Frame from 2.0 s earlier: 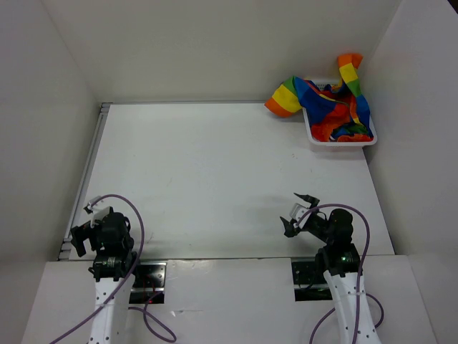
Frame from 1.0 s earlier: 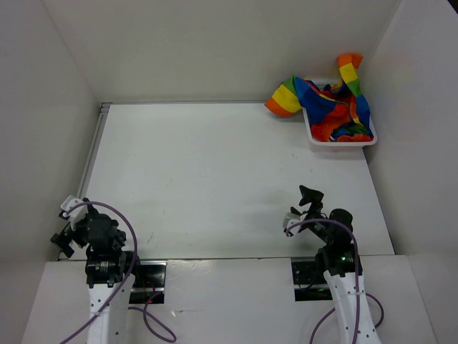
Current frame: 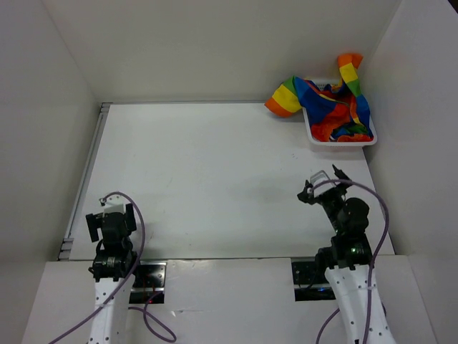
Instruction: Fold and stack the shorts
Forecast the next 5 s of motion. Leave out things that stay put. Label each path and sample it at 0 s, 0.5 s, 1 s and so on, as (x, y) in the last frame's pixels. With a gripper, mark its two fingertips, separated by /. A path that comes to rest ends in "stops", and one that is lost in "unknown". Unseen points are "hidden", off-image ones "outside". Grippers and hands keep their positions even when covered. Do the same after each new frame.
rainbow striped shorts: (330, 105) (330, 105) (330, 105) (330, 105) (330, 105) (318, 101) (298, 98) (253, 143) (238, 174) stops
robot's left gripper: (95, 224)/(121, 216) (92, 149)/(121, 146) (147, 157)/(169, 161) (153, 154)/(174, 158) (154, 155)/(174, 158) (148, 142)/(171, 147) (132, 140)/(158, 144) (121, 139)/(148, 142) (145, 188)/(167, 191) (158, 198)/(178, 203) (163, 201)/(182, 205)
robot's right gripper: (307, 179)/(331, 165) (305, 120)/(333, 114) (317, 110)/(333, 116) (315, 111)/(331, 120) (320, 118)/(320, 118) (323, 84)/(323, 84) (321, 25)/(321, 25) (246, 92)/(259, 79) (254, 164)/(267, 155) (248, 145)/(264, 140) (239, 142)/(253, 138)

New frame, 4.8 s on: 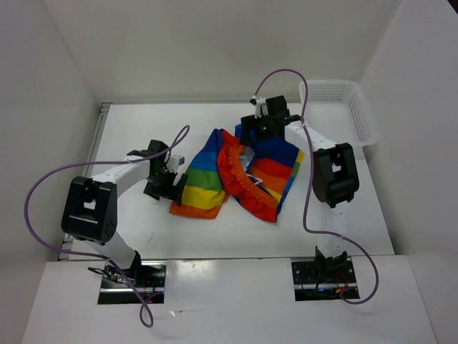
rainbow striped shorts: (238, 174) (239, 175) (238, 171) (214, 115) (210, 119) (215, 151) (220, 166) (226, 154) (230, 148) stops
robot's left gripper: (160, 199)/(180, 205) (176, 200)/(184, 201) (181, 199)/(181, 199) (138, 106)/(138, 106) (105, 93)/(105, 93) (146, 188)/(146, 188) (155, 178)/(155, 178) (196, 93)/(196, 93) (201, 83)/(210, 85) (176, 90)/(198, 95) (160, 117)/(180, 121)
robot's right gripper: (240, 143)/(256, 138) (242, 143)/(250, 140) (245, 143)/(245, 143) (245, 76)/(245, 76) (258, 64)/(258, 64) (271, 188)/(271, 188) (269, 197)/(269, 197) (289, 163)/(289, 163) (291, 157)/(292, 157) (282, 141)/(303, 140) (269, 180)/(287, 184)

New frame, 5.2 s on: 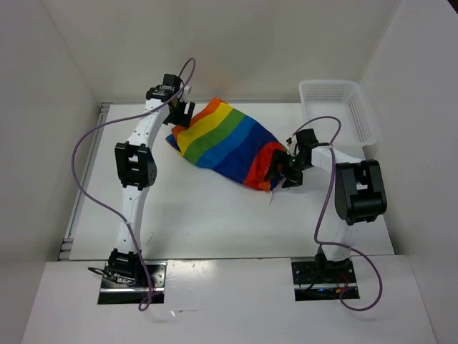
rainbow striped shorts: (232, 147) (225, 143) (220, 154) (220, 163) (221, 162) (222, 162) (225, 161) (240, 156) (247, 153) stops
robot's left gripper: (168, 125)/(186, 129) (172, 145)/(172, 145) (157, 175)/(158, 175) (154, 178)/(159, 179) (148, 155)/(161, 157) (181, 147)/(194, 151) (209, 156)/(220, 162) (233, 155)/(243, 162) (243, 150)/(254, 158) (196, 145)/(211, 151) (209, 164)/(210, 164)
robot's right gripper: (265, 180)/(282, 186) (271, 177)/(271, 177) (280, 174)/(280, 174) (274, 179)/(289, 183) (276, 179)/(290, 183) (281, 178)/(281, 179) (281, 172)/(281, 172) (285, 135)/(286, 135) (283, 132)/(284, 132) (275, 134)/(276, 134) (256, 134)/(256, 134)

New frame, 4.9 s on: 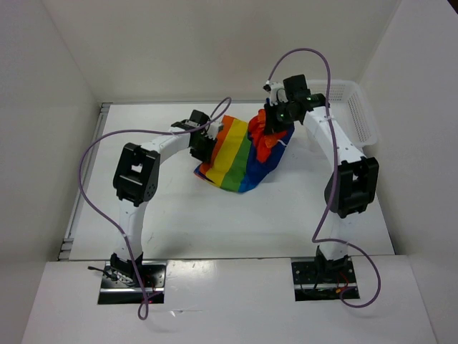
rainbow striped shorts: (245, 152) (240, 158) (237, 160) (235, 160) (235, 159) (238, 161) (242, 164) (245, 168) (247, 170) (248, 172) (244, 169)
robot's left gripper: (206, 162)/(210, 164) (211, 172)/(214, 173) (192, 166)/(202, 168) (182, 146)/(196, 149) (191, 150)/(204, 151) (205, 154)/(206, 154) (222, 138)/(222, 138) (235, 137)/(243, 141) (203, 117)/(218, 122) (223, 154)/(235, 160) (214, 170)/(227, 176)
robot's right gripper: (264, 134)/(265, 133) (226, 148)/(240, 140) (215, 138)/(230, 126) (231, 149)/(239, 144) (213, 169)/(223, 159) (218, 165)/(218, 164) (221, 156)/(221, 156) (216, 170)/(222, 161) (222, 143)/(231, 134) (262, 142)/(262, 142) (255, 152)/(255, 152)

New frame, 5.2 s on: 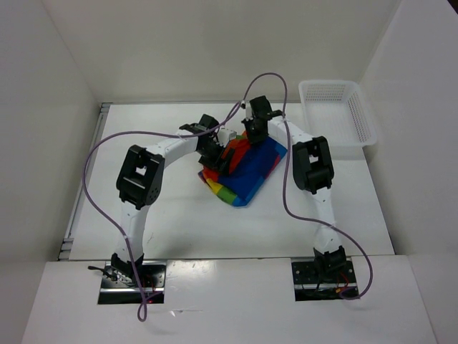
rainbow striped shorts: (243, 168) (240, 165) (232, 166) (225, 165) (220, 160) (205, 158) (205, 158) (204, 157) (202, 155) stops
robot's left gripper: (214, 170)/(227, 176) (211, 171)/(223, 178) (200, 168)/(213, 172) (211, 121)/(227, 128) (207, 140)/(217, 144) (189, 144)/(192, 145) (188, 144)/(192, 145) (186, 143)/(190, 144) (180, 142)/(186, 143) (169, 139)/(183, 142) (165, 103)/(185, 108)
robot's right gripper: (249, 142)/(249, 142) (226, 95)/(227, 94) (266, 152)/(267, 152) (269, 170)/(269, 170) (257, 145)/(257, 145) (250, 131)/(251, 131) (226, 141)/(226, 141) (228, 145)/(228, 145) (231, 147)/(231, 147) (236, 145)/(236, 145) (244, 127)/(245, 126)

